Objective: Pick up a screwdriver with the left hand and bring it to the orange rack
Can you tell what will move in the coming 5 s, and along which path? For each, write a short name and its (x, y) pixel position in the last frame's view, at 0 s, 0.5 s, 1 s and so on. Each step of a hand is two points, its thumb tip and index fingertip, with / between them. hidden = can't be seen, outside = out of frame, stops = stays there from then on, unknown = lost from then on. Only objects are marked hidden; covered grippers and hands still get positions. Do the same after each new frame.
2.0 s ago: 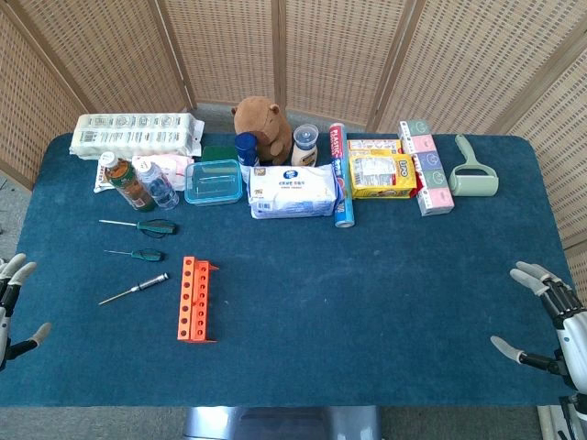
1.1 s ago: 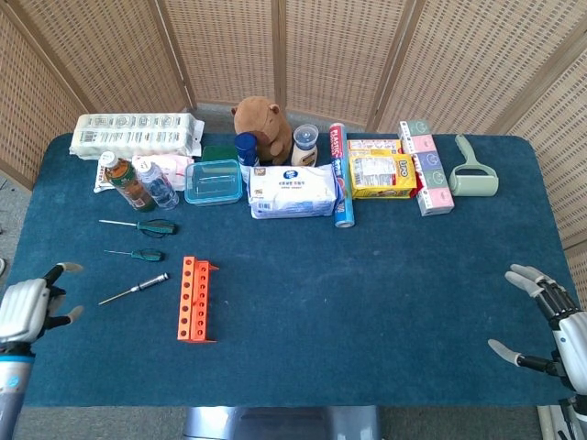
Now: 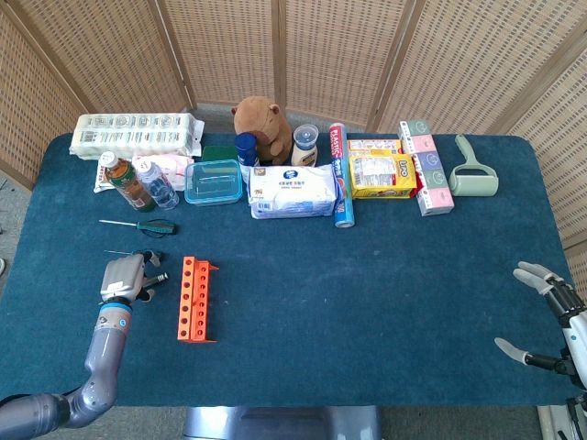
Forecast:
left robot hand: (153, 291)/(159, 264) (158, 293)/(164, 268) (160, 297)/(167, 271) (167, 304)/(175, 277) (162, 298)/(169, 271) (158, 298)/(165, 273) (160, 303)/(167, 278) (161, 296)/(169, 272) (165, 292)/(172, 274) (166, 292)/(172, 280) (167, 289)/(172, 280)
right robot hand: (495, 339)/(514, 272) (501, 337)/(521, 270) (504, 337)/(526, 270) (505, 337)/(527, 270) (506, 337)/(528, 269) (506, 337)/(529, 269) (507, 337)/(531, 269) stops

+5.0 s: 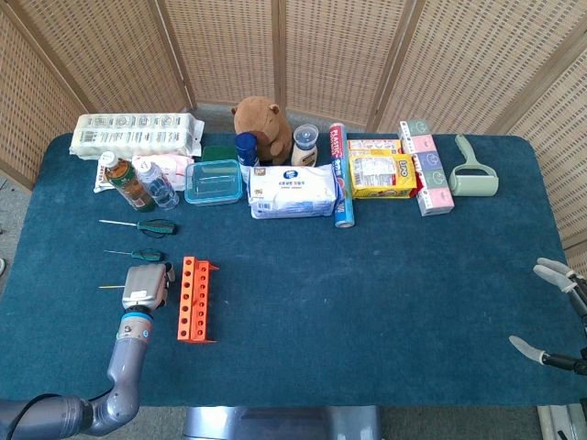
black and silver screwdriver: (137, 286) (136, 285) (137, 282) (138, 280) (138, 278) (139, 269) (139, 255) (157, 249) (167, 250) (172, 251) (173, 250)
left robot hand: (167, 289)/(172, 280) (164, 288)/(168, 280) (162, 287)/(166, 280) (149, 282)/(157, 275) (134, 278)/(144, 269) (122, 266)/(133, 257) (120, 254)/(132, 243) (140, 246)/(151, 236) (150, 247)/(161, 237) (157, 247)/(168, 237) (158, 247)/(169, 236)

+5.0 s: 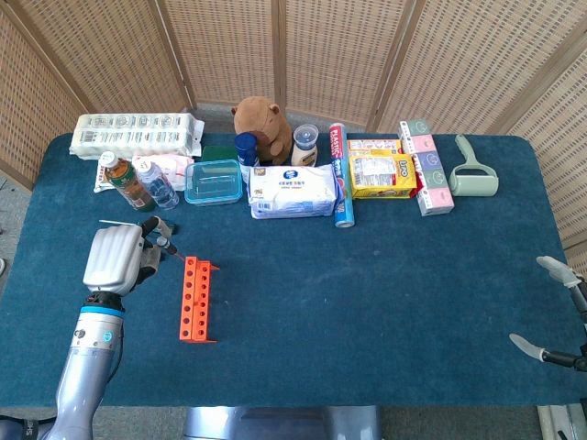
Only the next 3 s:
black and silver screwdriver: (173, 250) (175, 250) (176, 250) (176, 250) (178, 252) (186, 258) (189, 260)
left robot hand: (158, 247)/(169, 236) (160, 247)/(172, 236) (161, 247)/(172, 236) (161, 246)/(172, 236) (162, 248)/(173, 236) (168, 253)/(176, 234) (167, 255)/(174, 226)

